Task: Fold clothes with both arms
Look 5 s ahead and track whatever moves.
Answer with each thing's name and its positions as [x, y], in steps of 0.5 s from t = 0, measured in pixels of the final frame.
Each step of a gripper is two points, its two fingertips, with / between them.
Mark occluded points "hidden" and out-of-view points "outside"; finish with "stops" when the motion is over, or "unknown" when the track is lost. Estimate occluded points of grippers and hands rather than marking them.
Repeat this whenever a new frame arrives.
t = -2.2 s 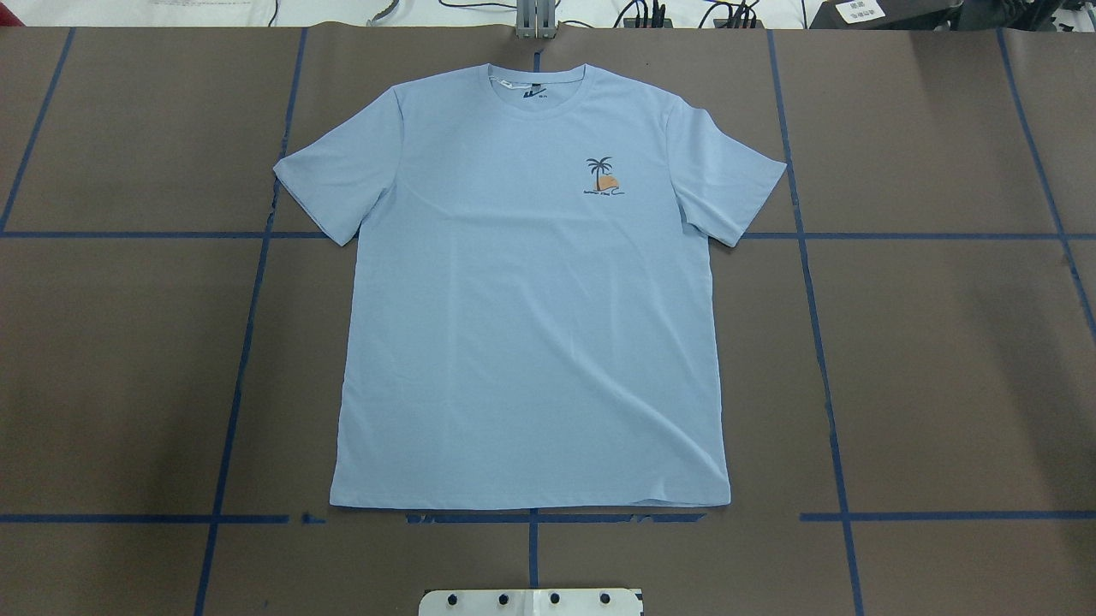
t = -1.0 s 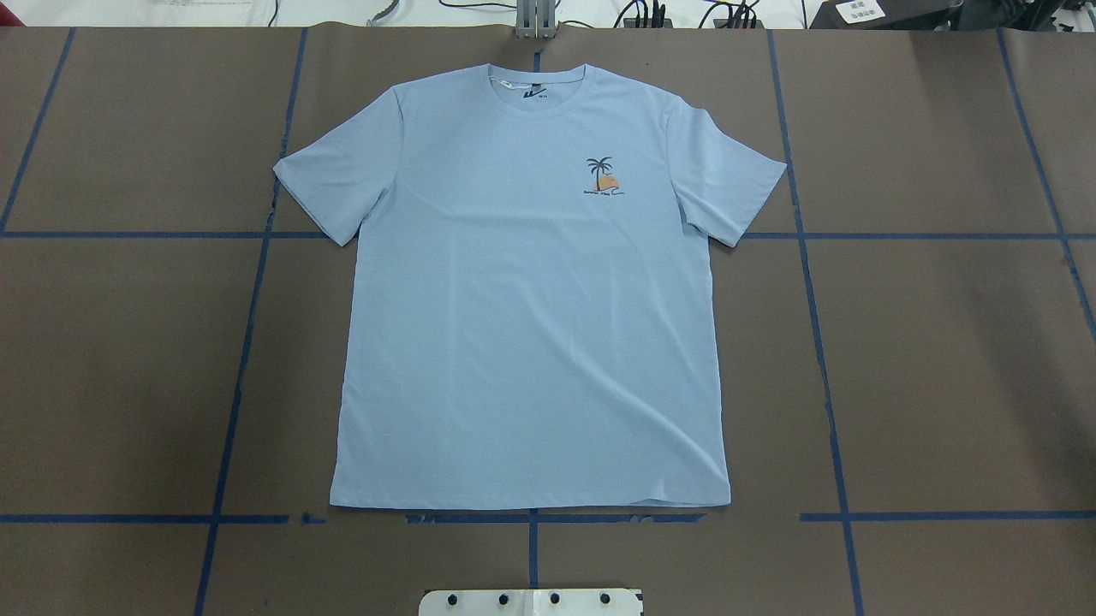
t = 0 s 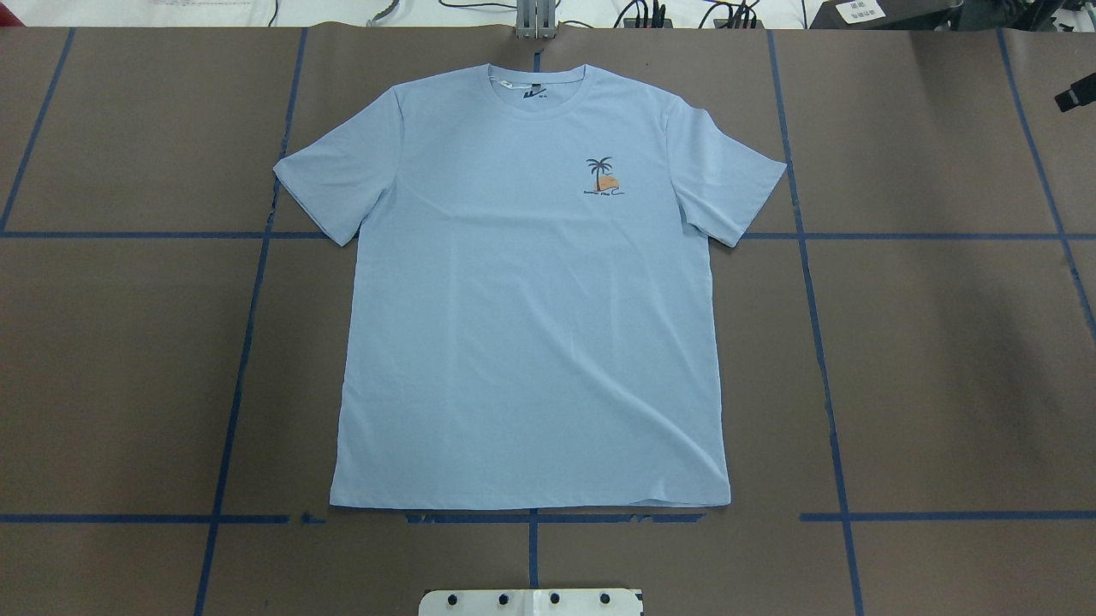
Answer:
robot's right gripper: [1059, 104]/outside [885, 91]/[940, 84] [791, 129]/[830, 131] [770, 149]/[802, 150] [763, 159]/[795, 159] [766, 164]/[795, 164] [766, 166]/[795, 166] [776, 165]/[778, 165] [746, 149]/[746, 149] [664, 142]/[664, 142] [618, 154]/[619, 154]

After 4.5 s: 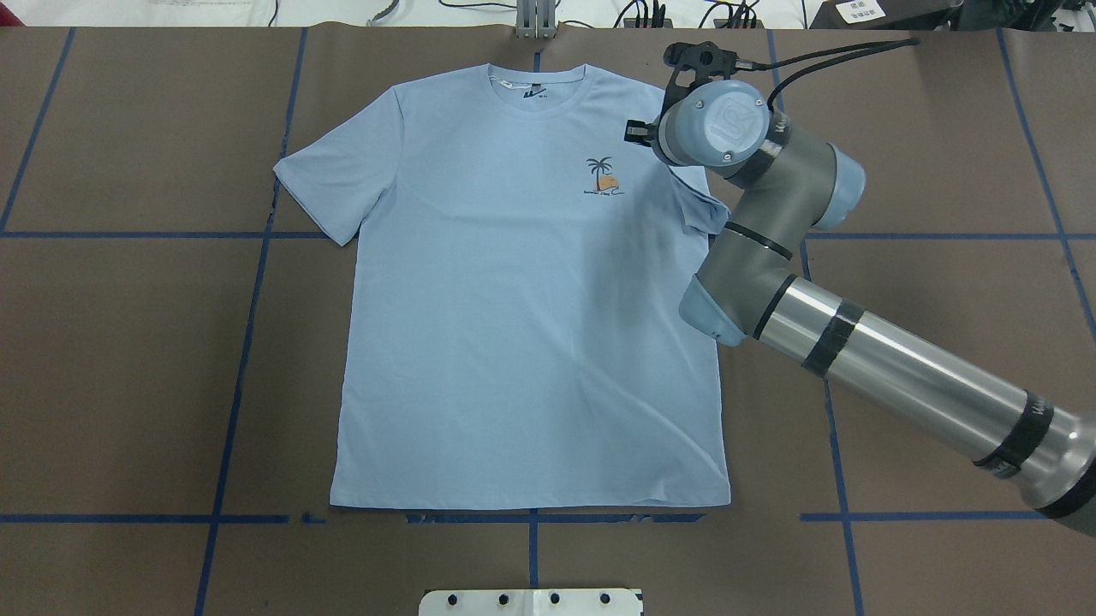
robot's left gripper: outside outside outside outside [46, 55]/[103, 85] [167, 94]/[218, 104] [234, 131]/[263, 132] [249, 141]/[277, 141] [265, 154]/[293, 154] [269, 161]/[296, 161] [273, 167]/[298, 167]
robot's right gripper: [658, 143]/[658, 143] [617, 155]/[617, 155] [604, 157]/[619, 159] [611, 95]/[668, 98] [761, 36]/[822, 29] [846, 41]/[905, 32] [856, 49]/[915, 40] stops

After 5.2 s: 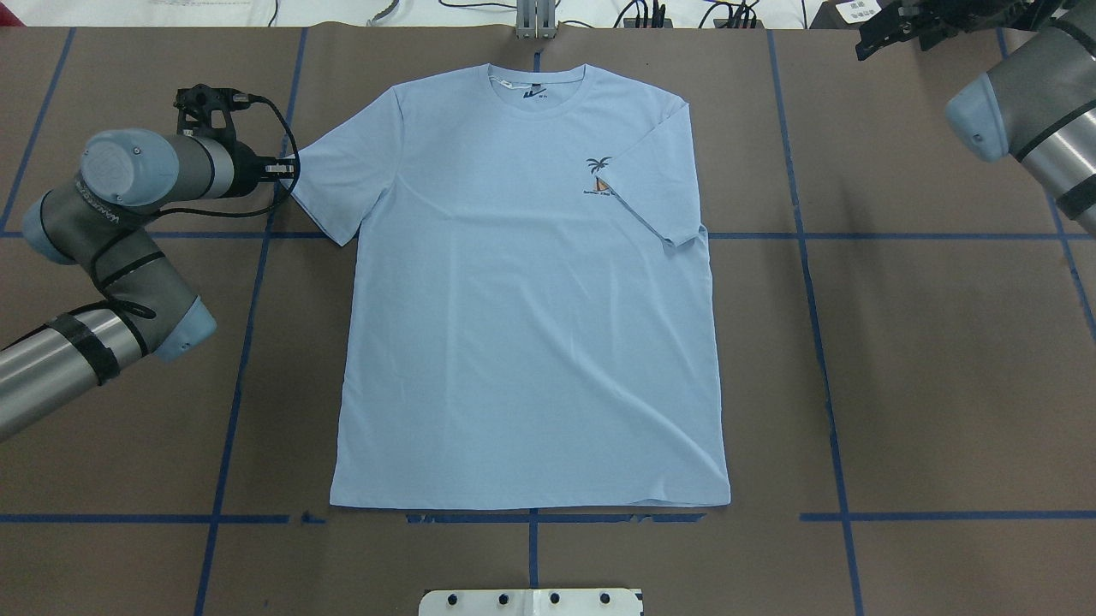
robot's left gripper: [276, 169]/[298, 169] [292, 166]/[293, 166] [335, 147]/[336, 147] [404, 159]/[405, 159] [439, 170]/[439, 170] [447, 174]/[448, 174] [438, 171]/[469, 173] [394, 191]/[454, 195] [349, 265]/[409, 263] [319, 401]/[378, 391] [320, 491]/[365, 482]
robot's right gripper: [859, 54]/[918, 45] [859, 55]/[918, 45] [859, 54]/[918, 45] [859, 54]/[918, 45] [860, 54]/[918, 45] [859, 58]/[918, 48] [829, 68]/[889, 65] [763, 146]/[825, 157] [702, 297]/[761, 317] [695, 427]/[745, 449] [694, 442]/[746, 466]

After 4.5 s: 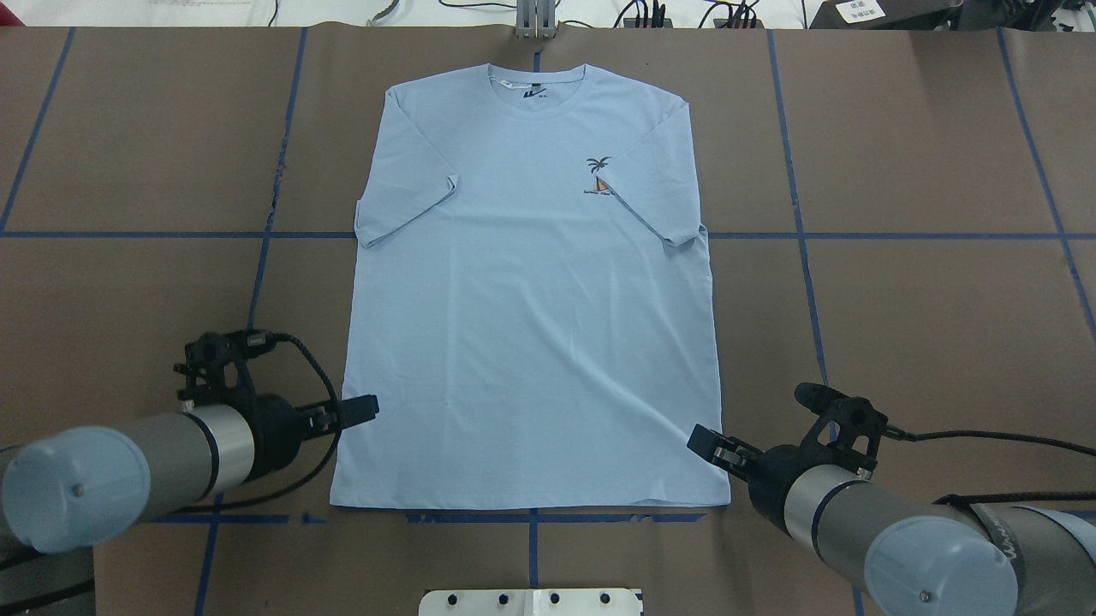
robot's left gripper: [319, 413]/[377, 402] [319, 494]/[365, 485] [329, 504]/[365, 498] [336, 506]/[371, 500] [347, 503]/[361, 500] [366, 492]/[366, 492] [384, 488]/[385, 488] stops
robot's right gripper: [696, 431]/[745, 453] [693, 442]/[746, 466] [694, 441]/[747, 464] [693, 439]/[747, 463] [691, 439]/[746, 463] [690, 445]/[744, 469] [704, 465]/[739, 485] [709, 480]/[745, 499] [709, 484]/[744, 503] [704, 486]/[736, 503] [704, 486]/[735, 502]

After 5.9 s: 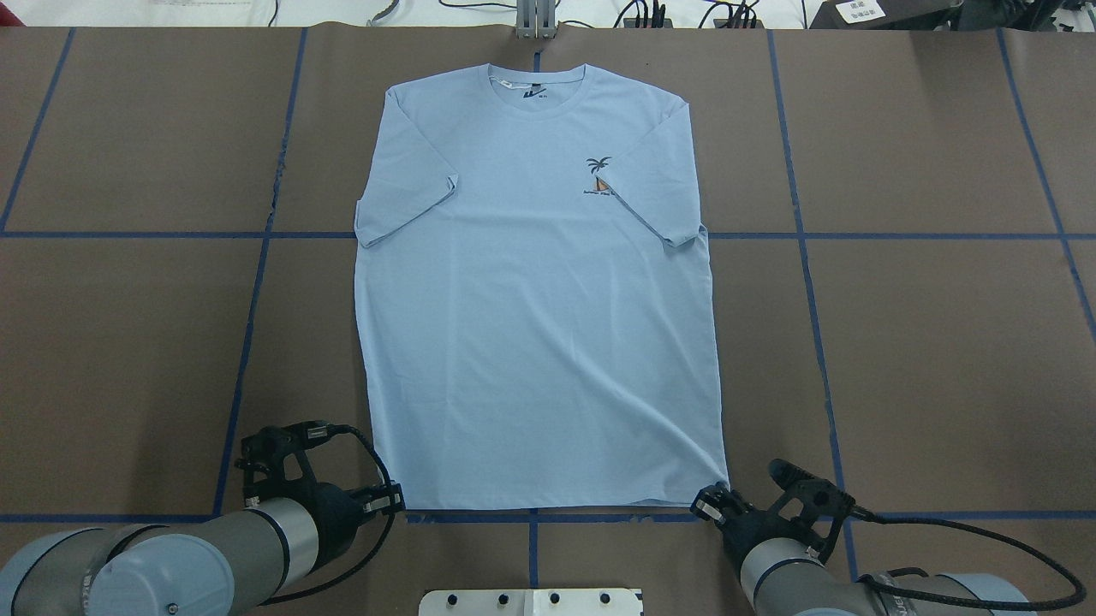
light blue T-shirt: [538, 296] [539, 294] [545, 347] [541, 368] [539, 306] [539, 277] [536, 268] stops
robot's left gripper: [393, 488]/[394, 488] [394, 486]/[394, 486] [374, 508]/[374, 508] [330, 499]/[331, 499] [320, 358]/[320, 358] [334, 239]/[335, 239] [344, 181]/[344, 181] [364, 171]/[365, 171] [375, 180]/[375, 180] [371, 180]/[382, 180] [359, 205]/[416, 207]
robot's right gripper: [714, 487]/[730, 496] [725, 477]/[726, 478] [749, 502]/[751, 502] [776, 500]/[777, 500] [759, 368]/[760, 369] [754, 236]/[756, 237] [727, 178]/[728, 178] [701, 172]/[703, 172] [707, 182]/[708, 183] [694, 180]/[711, 184] [659, 166]/[719, 176]

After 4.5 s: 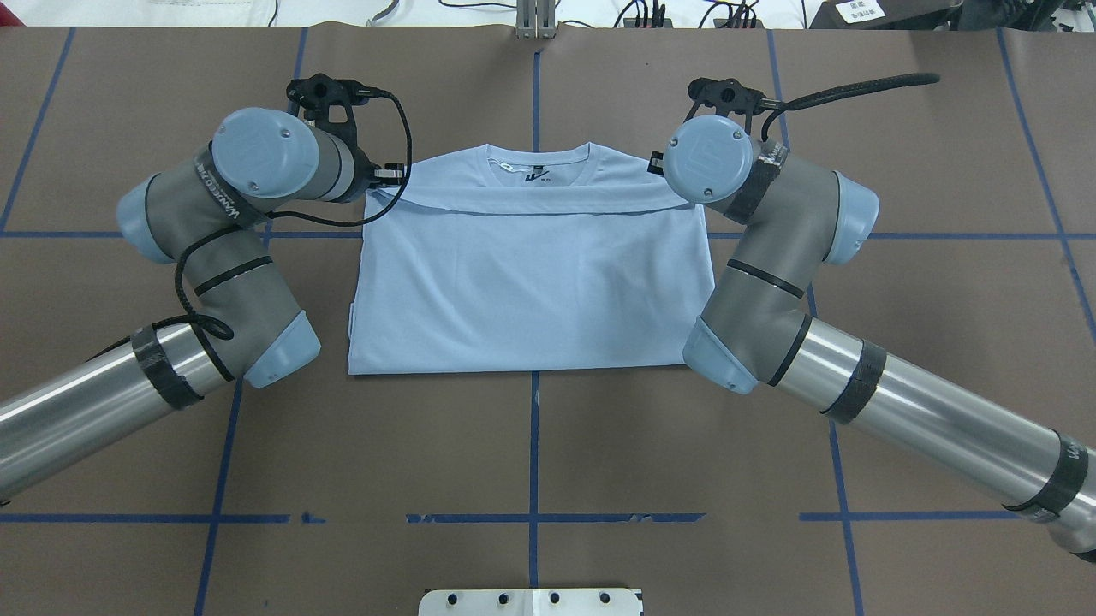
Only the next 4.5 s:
robot's left gripper: [370, 180]/[383, 180] [359, 210]/[421, 211] [371, 246]/[430, 241] [327, 293]/[385, 290] [332, 324]/[384, 323] [350, 338]/[380, 339] [347, 353]/[376, 354] [348, 359]/[373, 359] [354, 365]/[376, 366] [361, 367]/[369, 368]
robot's right gripper: [690, 178]/[712, 184] [658, 165]/[719, 175] [657, 160]/[720, 168] [660, 160]/[723, 169] stops

